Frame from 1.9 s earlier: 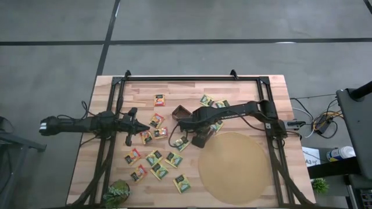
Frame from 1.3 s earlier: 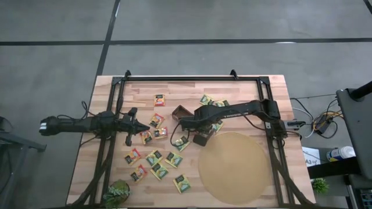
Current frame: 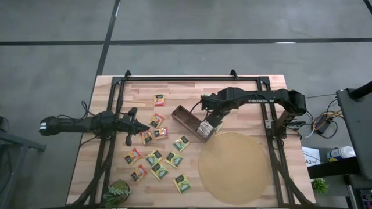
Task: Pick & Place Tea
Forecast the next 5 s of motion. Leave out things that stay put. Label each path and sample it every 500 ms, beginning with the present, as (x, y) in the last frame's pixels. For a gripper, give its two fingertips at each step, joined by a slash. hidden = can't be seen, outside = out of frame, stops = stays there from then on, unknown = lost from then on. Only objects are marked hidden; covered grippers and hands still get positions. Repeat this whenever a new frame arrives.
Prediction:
robot's right gripper: (218, 114)/(221, 110) (222, 102)/(227, 97) (224, 105)/(230, 101) (222, 104)/(228, 101) (225, 104)/(231, 100) (223, 105)/(228, 101) (224, 105)/(226, 103) (224, 100)/(224, 100) (216, 92)/(216, 92) (210, 103)/(210, 103) (201, 108)/(201, 108)

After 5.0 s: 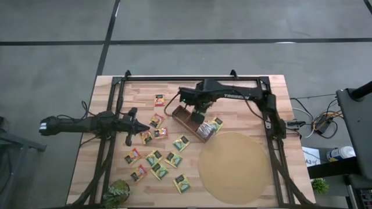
robot's right gripper: (201, 108)/(201, 108) (198, 113)/(198, 113) (197, 111)/(197, 111) (197, 114)/(197, 114) (197, 115)/(197, 115) (197, 116)/(197, 115) (196, 118)/(198, 113) (197, 117)/(199, 112) (200, 110)/(202, 106) (205, 104)/(209, 101) (209, 101)/(214, 100)

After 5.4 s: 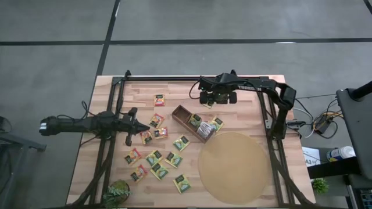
robot's right gripper: (213, 103)/(218, 103) (213, 100)/(218, 102) (210, 103)/(214, 105) (209, 104)/(213, 106) (208, 104)/(212, 106) (210, 105)/(210, 105) (208, 96)/(208, 96) (209, 95)/(209, 95) (201, 103)/(201, 103) (197, 112)/(197, 112) (196, 113)/(196, 113)

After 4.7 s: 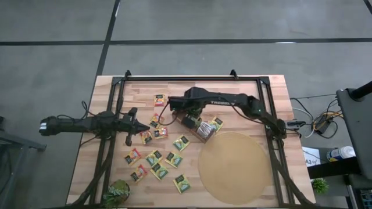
robot's right gripper: (196, 112)/(196, 112) (197, 113)/(197, 113) (199, 113)/(199, 113) (198, 114)/(198, 114) (197, 117)/(198, 114) (198, 117)/(200, 112) (206, 119)/(209, 115) (217, 122)/(220, 117) (217, 122)/(221, 117) (216, 124)/(219, 118) (219, 124)/(221, 120)

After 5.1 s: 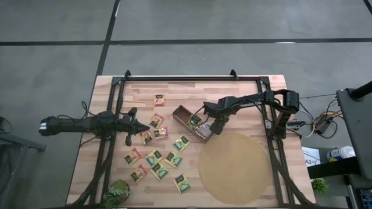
robot's right gripper: (219, 124)/(221, 121) (219, 118)/(219, 118) (215, 107)/(215, 107) (204, 106)/(204, 106) (194, 111)/(194, 111) (196, 112)/(196, 112) (196, 114)/(196, 113) (195, 118)/(196, 114) (194, 115)/(196, 111) (196, 115)/(199, 111) (191, 126)/(192, 122)

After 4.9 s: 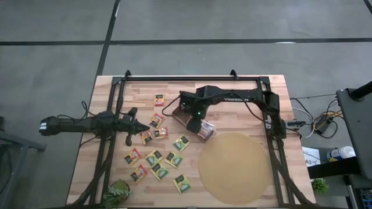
robot's right gripper: (193, 126)/(194, 122) (190, 124)/(190, 124) (192, 123)/(192, 123) (193, 122)/(193, 122) (196, 111)/(196, 111) (202, 113)/(202, 113) (203, 115)/(203, 115) (199, 118)/(199, 118) (196, 121)/(196, 121) (193, 124)/(193, 124) (191, 127)/(191, 127)

